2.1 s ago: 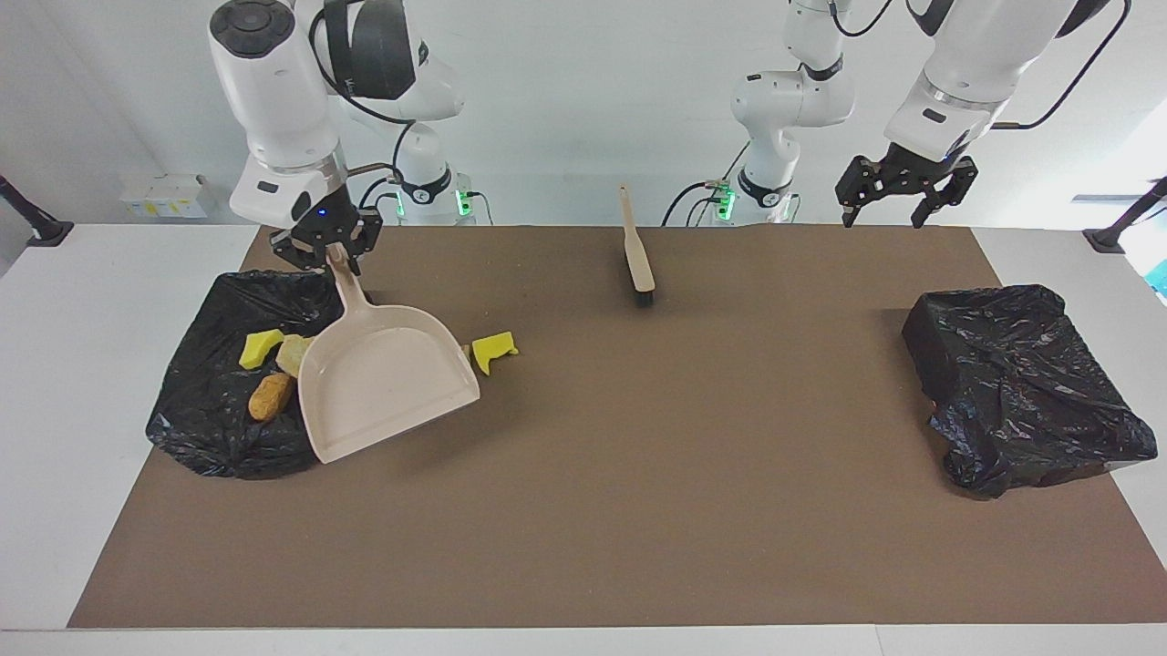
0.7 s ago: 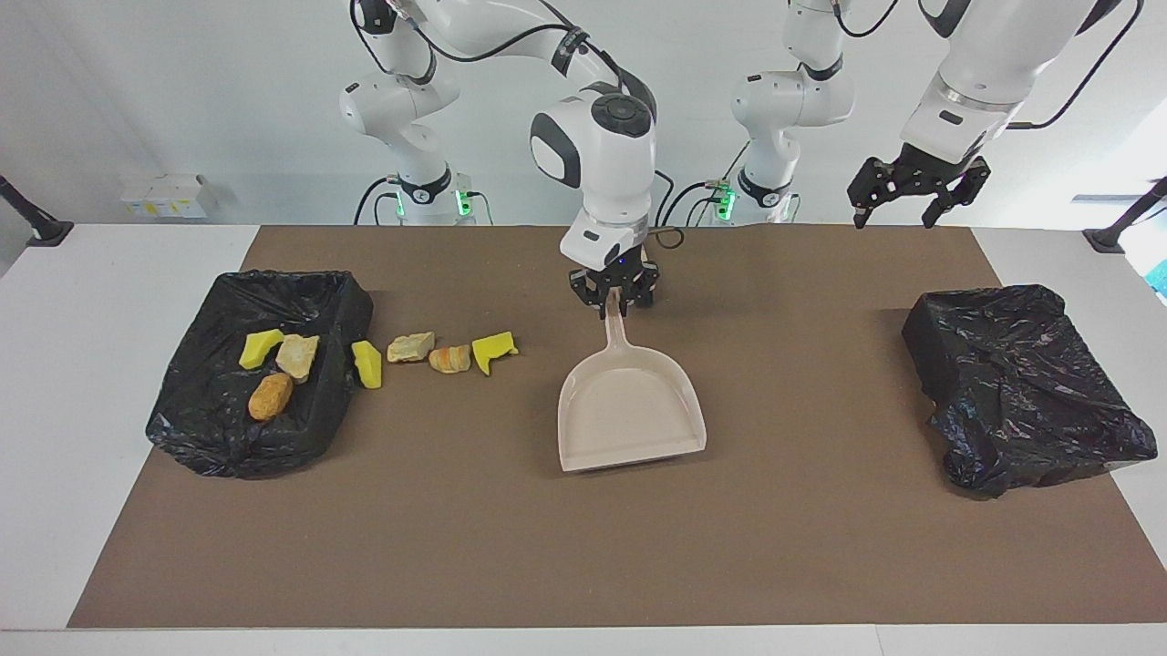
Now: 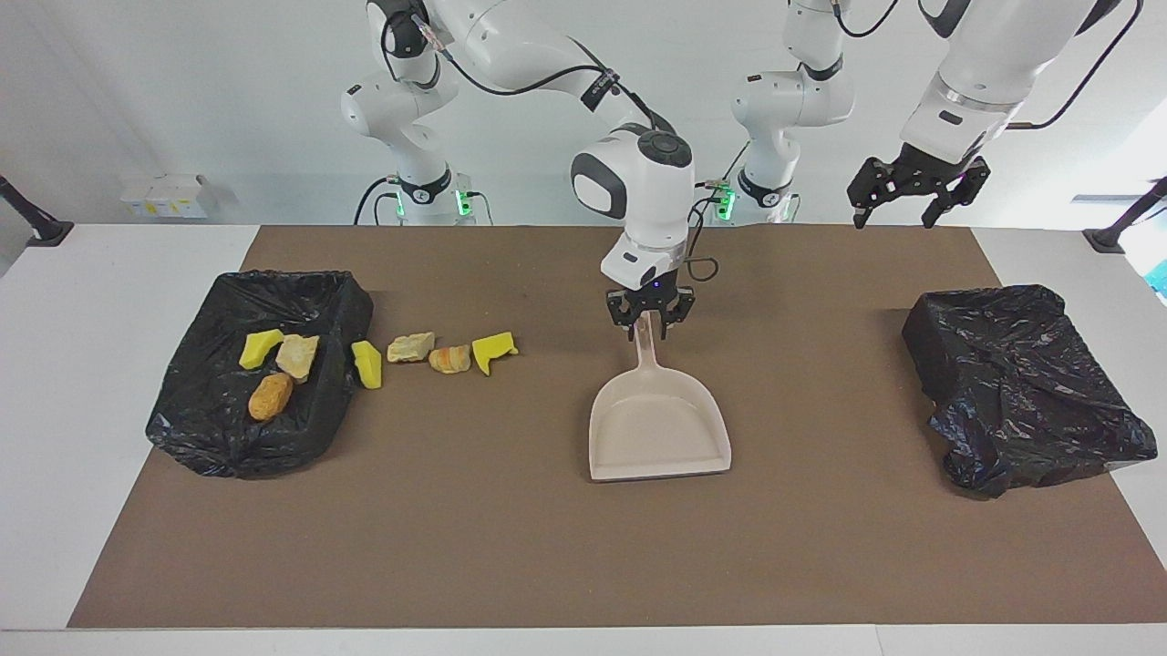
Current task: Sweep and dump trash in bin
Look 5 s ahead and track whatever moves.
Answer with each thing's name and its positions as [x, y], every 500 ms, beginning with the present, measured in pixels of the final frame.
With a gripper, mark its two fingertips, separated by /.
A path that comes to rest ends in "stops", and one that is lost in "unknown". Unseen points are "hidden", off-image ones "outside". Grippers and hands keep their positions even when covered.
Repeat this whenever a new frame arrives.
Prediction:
beige hand brush with black bristles: hidden hidden [636, 253] [636, 253] [636, 253] [636, 253] [636, 253] [615, 250] [564, 251] [486, 277] [400, 319]
robot's left gripper: [862, 224]/[925, 222] [862, 224]/[925, 222] [859, 223]/[922, 222] [838, 230]/[901, 231] [784, 267]/[843, 267] [707, 317]/[761, 316] [646, 346]/[695, 343] [627, 343]/[674, 341] [633, 346]/[666, 344] [641, 348]/[657, 347] [661, 346]/[677, 350]
robot's right gripper: [632, 338]/[661, 337] [626, 317]/[676, 314] [629, 254]/[674, 253] [614, 207]/[655, 206] [607, 199]/[645, 198] [608, 203]/[644, 199] [615, 209]/[639, 206] [611, 205]/[622, 204] [561, 189]/[573, 189] [492, 215]/[505, 217] [405, 256]/[420, 259]

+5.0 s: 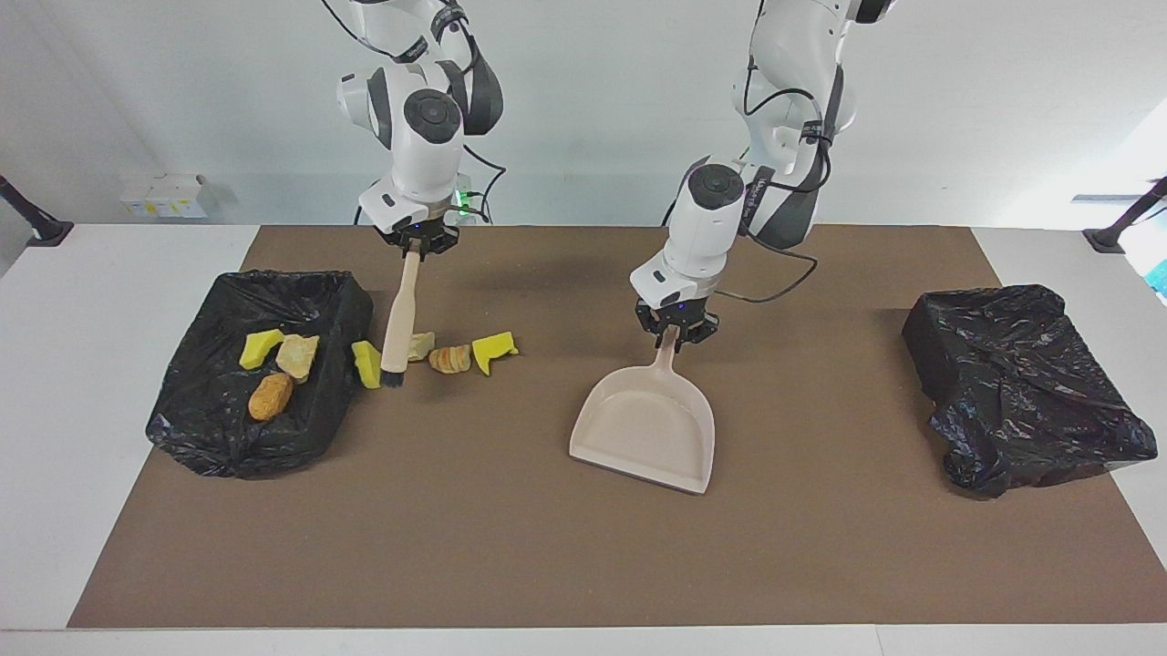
beige dustpan: [645, 417] [658, 396] [687, 379] [693, 368] stops
beige hand brush with black bristles: [401, 319] [358, 333] [370, 342] [430, 341] [448, 336] [416, 338] [363, 339] [381, 339] [399, 339] [461, 337] [532, 335]
yellow sponge piece with green backing: [367, 363] [367, 363] hidden [396, 354] [399, 366] [406, 380] [410, 388] [412, 383] [419, 379] [483, 381] [554, 382]
notched yellow sponge piece: [494, 350] [494, 350] [494, 350] [494, 350] [494, 350] [494, 350] [494, 350] [494, 350] [494, 350] [551, 347] [614, 342]
pale bread piece: [410, 346] [410, 346] [410, 346] [410, 346] [410, 346] [410, 346] [410, 346] [410, 346] [419, 345] [480, 345] [545, 347]
orange-brown croissant piece: [450, 359] [450, 359] [450, 359] [450, 359] [450, 359] [450, 359] [450, 359] [450, 359] [450, 359] [511, 356] [578, 351]
robot's left gripper: [660, 346]/[676, 350] [708, 333]/[721, 343] [754, 333]/[763, 347] stops
robot's right gripper: [406, 256]/[421, 258] [358, 270]/[373, 273] [368, 280]/[382, 282] [421, 280]/[435, 280] [466, 271]/[480, 271] [409, 273]/[424, 275] [370, 276]/[384, 278] [382, 273]/[396, 274] [397, 275]/[410, 275] [467, 277]/[479, 278] [536, 273]/[548, 274]

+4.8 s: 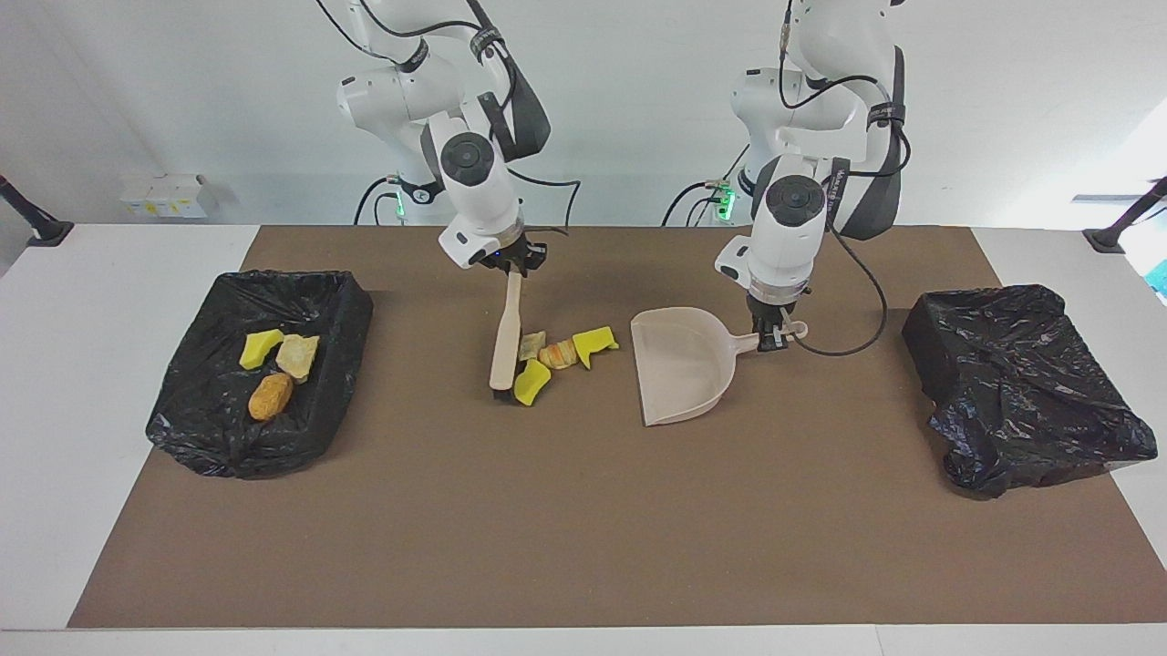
beige dustpan: [693, 363] [695, 363] [695, 363] [701, 363] [702, 363] [702, 363] [702, 363] [708, 364] [740, 363] [811, 351] [910, 330]
beige hand brush with black bristles: [507, 335] [588, 335] [666, 335] [641, 325] [592, 321] [620, 318] [642, 316] [618, 311] [613, 292] [633, 273] [633, 269]
yellow sponge piece with green backing: [531, 383] [606, 379] [702, 383] [707, 384] [707, 384] [708, 384] [709, 385] [712, 386] [741, 385] [812, 376] [915, 356]
notched yellow sponge piece: [594, 344] [656, 337] [703, 341] [705, 341] [706, 341] [708, 343] [710, 345] [717, 347] [749, 347] [821, 337] [916, 315]
pale bread piece: [527, 346] [585, 350] [642, 350] [644, 365] [639, 368] [662, 366] [677, 366] [677, 369] [707, 363] [775, 350] [871, 330]
orange-brown croissant piece: [558, 354] [621, 346] [666, 337] [666, 339] [666, 339] [670, 338] [673, 338] [680, 338] [713, 335] [781, 322] [869, 300]
robot's left gripper: [759, 336]/[763, 349] [760, 336]/[765, 350] [761, 336]/[766, 350] [767, 337]/[772, 351] [767, 337]/[772, 351] [767, 337]/[772, 351] [767, 338]/[773, 352] [769, 342]/[773, 356] [808, 350]/[811, 364] [884, 342]/[886, 358] [1006, 309]/[1013, 325]
robot's right gripper: [512, 273]/[525, 274] [592, 275]/[605, 276] [672, 275]/[685, 275] [655, 259]/[669, 259] [584, 255]/[597, 255] [599, 263]/[612, 261] [636, 262]/[648, 260] [598, 250]/[611, 250] [599, 230]/[612, 229] [626, 216]/[638, 215] [619, 214]/[641, 213]

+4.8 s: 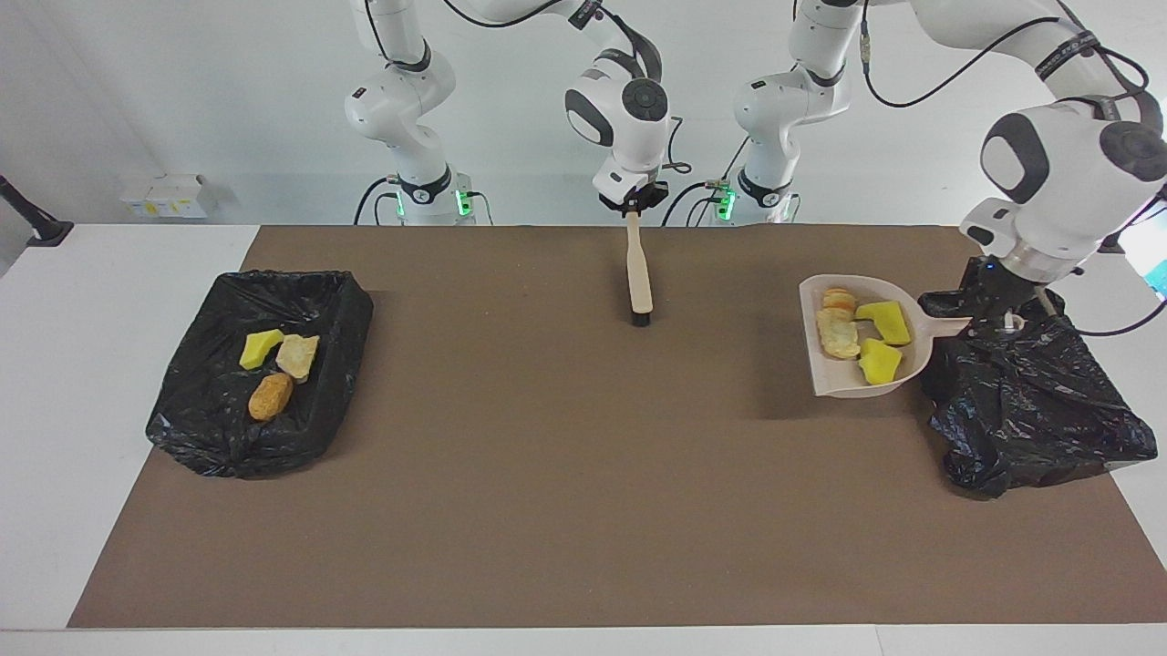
beige dustpan: [877, 335] [982, 319] [1072, 333] [1117, 344] [1138, 348] [1146, 344] [1138, 333] [1129, 325] [1124, 321] [1053, 352] [936, 391]
yellow sponge piece with green backing: [879, 361] [994, 345] [1086, 354] [1122, 366] [1122, 374] [1126, 371] [1078, 381] [1076, 389] [1076, 390] hidden [1076, 390]
notched yellow sponge piece: [884, 321] [987, 301] [1075, 310] [1105, 318] [1087, 328] [1065, 339] [1046, 344] [1042, 348] [1046, 350] hidden [1052, 346]
pale bread piece: [837, 333] [947, 321] [1031, 333] [1055, 358] [1019, 352] [1010, 350] [1010, 350] [1010, 350] [1010, 350] hidden [1010, 350]
orange-brown croissant piece: [839, 304] [934, 290] [1013, 304] [1043, 323] [1020, 387] [1014, 401] stops
robot's left gripper: [963, 319]/[969, 335] [1070, 290]/[1081, 305] outside outside outside outside outside outside outside [1136, 266]/[1158, 278] [1015, 314]/[1033, 327]
robot's right gripper: [625, 215]/[638, 214] [606, 208]/[648, 205] [592, 209]/[639, 207] [522, 235]/[575, 223] [403, 269]/[460, 251] [320, 275]/[381, 265] [272, 274]/[334, 273] [271, 263]/[333, 267] [273, 262]/[334, 269] [277, 256]/[338, 264] [276, 245]/[336, 254]

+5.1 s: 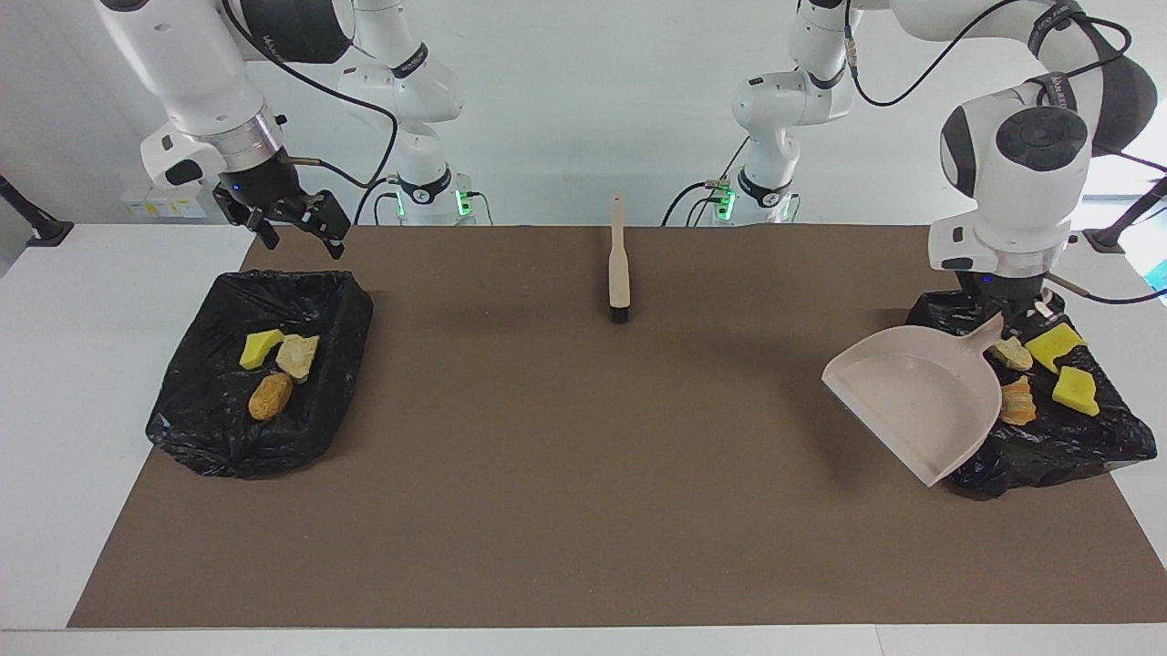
beige dustpan: [921, 395] [806, 421] [709, 434] [669, 444] [652, 454] [631, 458] stops
robot's left gripper: [997, 319]/[1016, 331] [860, 342]/[878, 352] [732, 351]/[749, 357] [666, 366]/[684, 369] [645, 378]/[662, 379] [615, 387]/[632, 387] [608, 388]/[646, 389] [672, 379]/[725, 376] [810, 323]/[868, 324] [855, 244]/[915, 243] [864, 225]/[925, 225]

